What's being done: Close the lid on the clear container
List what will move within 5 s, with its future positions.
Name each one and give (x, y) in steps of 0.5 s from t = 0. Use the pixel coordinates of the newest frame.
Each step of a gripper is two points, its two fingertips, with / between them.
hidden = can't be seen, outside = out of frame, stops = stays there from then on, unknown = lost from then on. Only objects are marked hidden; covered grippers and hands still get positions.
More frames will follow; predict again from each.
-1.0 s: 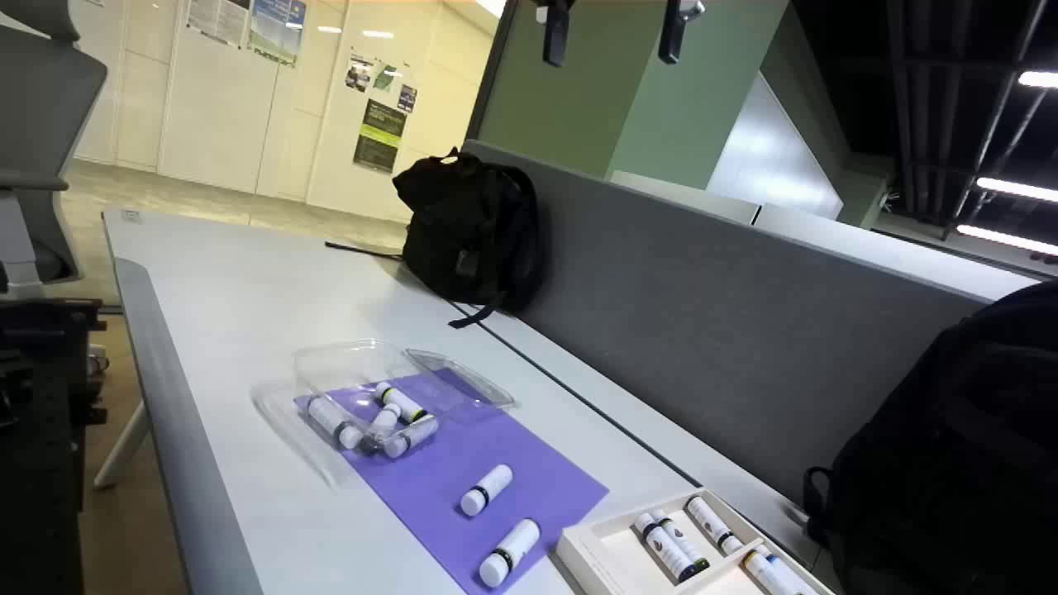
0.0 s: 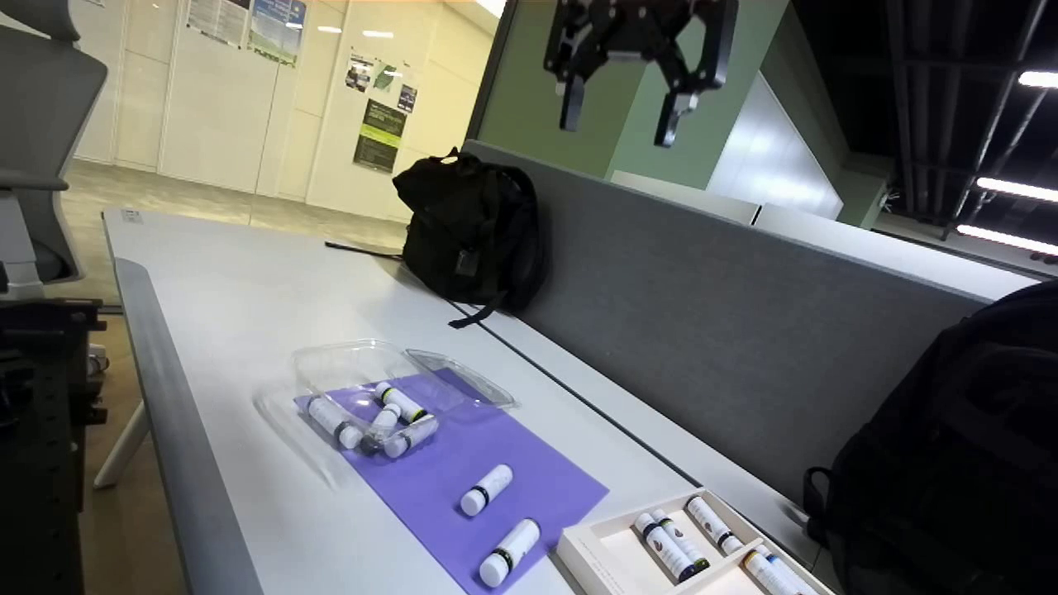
gripper: (662, 145)/(574, 131) (631, 268)/(575, 228) (633, 296)/(585, 252) (634, 293)/(585, 249) (628, 363)/(591, 312) (571, 430)/(552, 374) (532, 435)/(526, 378) (520, 423)/(521, 367) (509, 413)/(517, 359) (501, 400)/(518, 349) (493, 377)/(522, 331)

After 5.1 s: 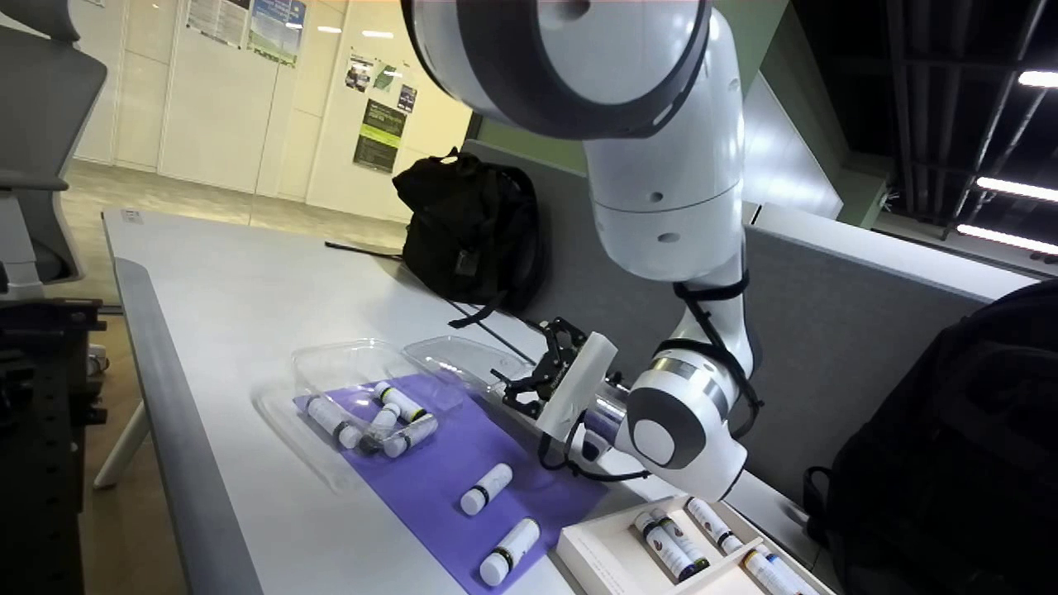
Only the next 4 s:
clear plastic container lid: (465, 365) (468, 339) (465, 326) (454, 318) (434, 326) (415, 347) (395, 368) (382, 382) (382, 382)
gripper: (493, 374)/(523, 328) (497, 339)/(532, 296) (508, 312)/(542, 266) (479, 304)/(505, 252) (447, 275)/(464, 214) (425, 242)/(443, 177) (462, 267)/(460, 199) (540, 278)/(506, 216) (549, 249)/(513, 187)

